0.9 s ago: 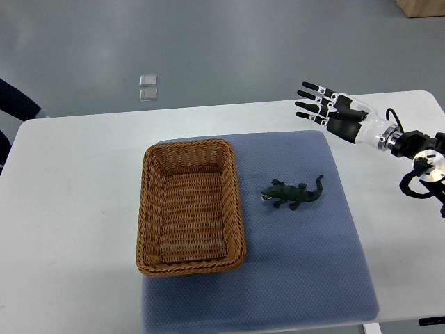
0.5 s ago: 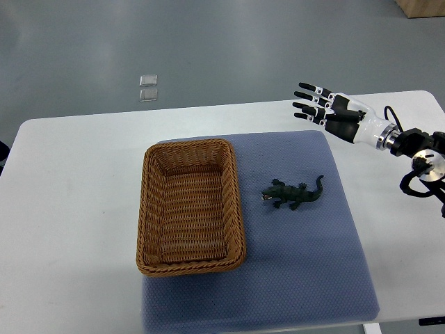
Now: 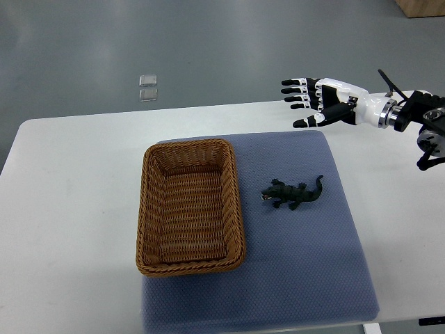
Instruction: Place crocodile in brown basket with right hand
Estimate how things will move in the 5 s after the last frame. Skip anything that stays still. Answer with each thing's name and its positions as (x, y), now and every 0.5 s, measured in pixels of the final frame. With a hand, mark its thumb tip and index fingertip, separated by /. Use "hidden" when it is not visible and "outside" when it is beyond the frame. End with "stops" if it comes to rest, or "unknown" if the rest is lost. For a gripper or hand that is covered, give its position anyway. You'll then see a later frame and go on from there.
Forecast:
dark green toy crocodile: (292, 193) (292, 193) (292, 193) (292, 193) (292, 193) (292, 193) (292, 193) (292, 193) (290, 190) (284, 178) (268, 152)
white and black robot hand: (293, 125)/(282, 83) (303, 158)/(268, 118) (321, 187)/(271, 165) (311, 204)/(262, 181) (305, 209)/(258, 186) (302, 208)/(259, 186) (301, 207)/(264, 187) (301, 206)/(266, 186) (300, 203)/(265, 183) (294, 191)/(260, 171) (279, 165)/(244, 145)

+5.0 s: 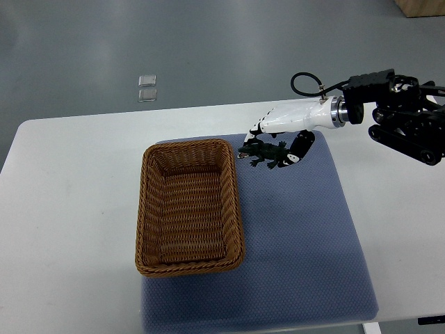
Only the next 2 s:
dark green toy crocodile: (268, 152) (205, 177) (186, 209) (207, 227) (207, 227)
white and black robot hand: (280, 165)/(244, 145) (221, 186)/(178, 172) (204, 201)/(147, 183) (216, 166)/(170, 126) (251, 125)/(240, 81)

